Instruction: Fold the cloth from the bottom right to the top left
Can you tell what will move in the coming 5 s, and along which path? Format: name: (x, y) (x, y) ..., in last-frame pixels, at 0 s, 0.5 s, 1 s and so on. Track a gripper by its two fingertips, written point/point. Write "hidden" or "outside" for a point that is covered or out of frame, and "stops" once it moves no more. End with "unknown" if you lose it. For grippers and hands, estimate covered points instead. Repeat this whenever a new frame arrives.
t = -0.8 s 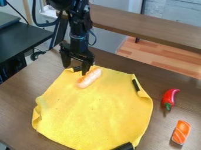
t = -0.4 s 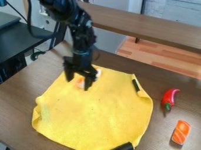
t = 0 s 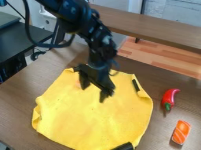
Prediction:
yellow cloth: (93, 109) (93, 109) (93, 109) (92, 109) (89, 109) (87, 109) (87, 104) (85, 100) (82, 95) (81, 89) (80, 84)
black robot gripper: (83, 89)/(101, 102) (103, 109)/(121, 127) (106, 131)/(125, 149) (107, 137)/(123, 149) (106, 137)/(122, 148) (105, 137)/(120, 146) (102, 116)/(114, 122) (96, 94)/(104, 99) (87, 76)/(94, 80) (84, 66)/(91, 69) (86, 60)/(92, 62)

